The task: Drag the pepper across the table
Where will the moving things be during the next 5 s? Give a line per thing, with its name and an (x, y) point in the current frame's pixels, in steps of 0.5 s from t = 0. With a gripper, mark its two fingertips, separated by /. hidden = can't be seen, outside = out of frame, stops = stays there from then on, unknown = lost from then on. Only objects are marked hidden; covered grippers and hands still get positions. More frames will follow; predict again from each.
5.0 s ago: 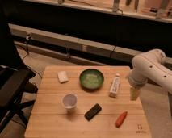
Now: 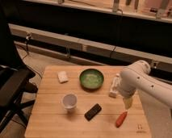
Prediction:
robot's right gripper: (127, 108)/(114, 91) (126, 109)/(113, 92) (126, 111)/(113, 93) (126, 112)/(114, 95) (130, 123)/(117, 105) (128, 122)/(115, 105) (128, 120)/(115, 103) (128, 123)/(116, 106) (128, 122)/(115, 105) (128, 124)/(115, 107) (126, 124)/(119, 113)

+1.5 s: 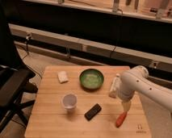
red pepper: (121, 119) (121, 119) (121, 119) (121, 119) (121, 119) (121, 119) (121, 119) (121, 119) (119, 115) (120, 116) (122, 117)
robot's right gripper: (126, 112)/(114, 95) (130, 123)/(117, 105) (128, 122)/(115, 105) (128, 120)/(115, 103) (128, 123)/(116, 106) (128, 122)/(115, 105) (128, 124)/(115, 107) (126, 124)/(119, 113) (123, 119)/(122, 117) (123, 119)/(122, 117) (125, 118)/(125, 117)

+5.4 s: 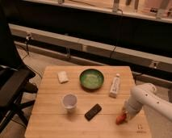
red pepper: (123, 118) (123, 117) (124, 116) (125, 115) (124, 113) (124, 111) (125, 109) (125, 108) (125, 107) (126, 106) (126, 106)
robot's right gripper: (126, 117)/(125, 116) (127, 117)/(126, 116) (127, 116)/(127, 114) (127, 114)/(127, 113) (127, 113)/(127, 112) (127, 111)/(127, 110) (127, 109)/(127, 108) (128, 108)/(127, 107) (128, 107)/(127, 106) (128, 106)/(127, 105) (128, 106)/(128, 105)

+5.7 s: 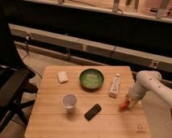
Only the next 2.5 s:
red pepper: (126, 105) (126, 104) (126, 103) (126, 102) stops

